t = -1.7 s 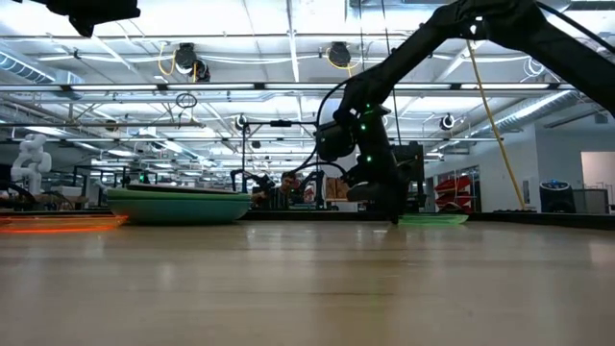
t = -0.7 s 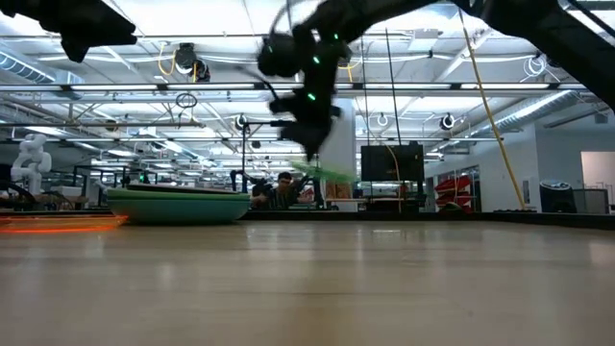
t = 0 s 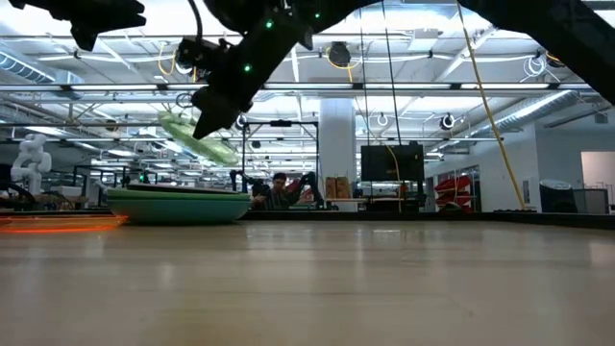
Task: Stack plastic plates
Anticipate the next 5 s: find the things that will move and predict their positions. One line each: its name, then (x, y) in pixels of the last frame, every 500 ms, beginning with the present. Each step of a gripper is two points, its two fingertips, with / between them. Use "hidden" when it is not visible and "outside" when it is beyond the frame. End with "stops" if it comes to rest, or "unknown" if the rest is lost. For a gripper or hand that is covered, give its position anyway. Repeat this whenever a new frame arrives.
translucent green plastic plate: (198, 139) (192, 156) (187, 173) (186, 181) (186, 181) (186, 181) (186, 182) (185, 188) stops
robot's left gripper: (147, 21)/(145, 10) (148, 18)/(145, 7) (148, 14)/(146, 3) (150, 2)/outside (154, 23)/(151, 14) (177, 65)/(175, 58) (198, 169)/(202, 170) (195, 181)/(201, 183) (187, 166)/(194, 164) (112, 170)/(119, 161) (72, 194)/(81, 196)
robot's right gripper: (196, 131)/(196, 131) (194, 139)/(195, 138) (195, 151)/(200, 147) (194, 146)/(202, 141) (257, 115)/(258, 115) (304, 95)/(303, 96) (332, 108)/(330, 109) (338, 118)/(336, 118) (350, 136)/(348, 136) (354, 134)/(351, 135) (344, 119)/(342, 121)

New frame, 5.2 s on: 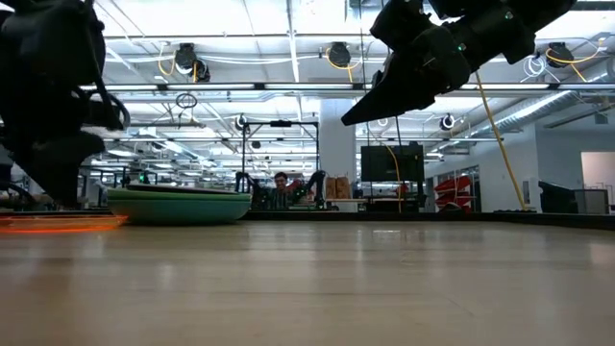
translucent orange plastic plate: (56, 224) (56, 225) (56, 226) (56, 227) (56, 227) (55, 227) (61, 222) (111, 201) (162, 180) (213, 159) (198, 167)
robot's left gripper: (64, 202)/(72, 206) (51, 217)/(58, 225) (63, 223)/(70, 227) (71, 178)/(61, 179) (74, 192)/(65, 199) (71, 228)/(66, 235) (68, 231)/(68, 232) (73, 158)/(72, 158) (175, 99)/(174, 99) (219, 146)/(219, 146) (206, 159)/(206, 159)
robot's right gripper: (343, 117)/(341, 119) (341, 114)/(339, 116) (341, 113)/(339, 116) (336, 106)/(336, 110) (337, 105)/(336, 110) (334, 102)/(333, 107) (324, 104)/(325, 107) (327, 110)/(328, 112) (326, 110)/(328, 112) (328, 114)/(329, 115) (330, 117)/(331, 119)

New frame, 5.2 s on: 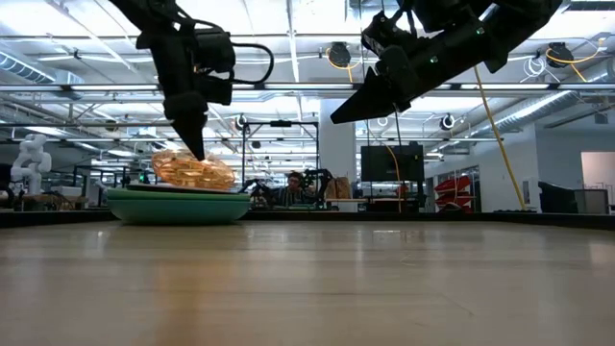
translucent orange plastic plate: (192, 171) (190, 172) (187, 175) (184, 187) stops
robot's left gripper: (202, 161)/(202, 161) (198, 161)/(198, 161) (195, 161)/(194, 161) (191, 163)/(192, 160) (197, 131)/(193, 125) (176, 67)/(165, 53) (156, 83)/(139, 68) (152, 91)/(133, 78) (162, 114)/(153, 105) stops
robot's right gripper: (330, 117)/(331, 119) (330, 117)/(331, 119) (330, 117)/(331, 119) (330, 117)/(331, 119) (338, 114)/(338, 115) (412, 84)/(410, 86) (457, 93)/(453, 97) (473, 65)/(467, 68) (485, 52)/(485, 52) (472, 99)/(471, 99) (472, 101)/(471, 101)

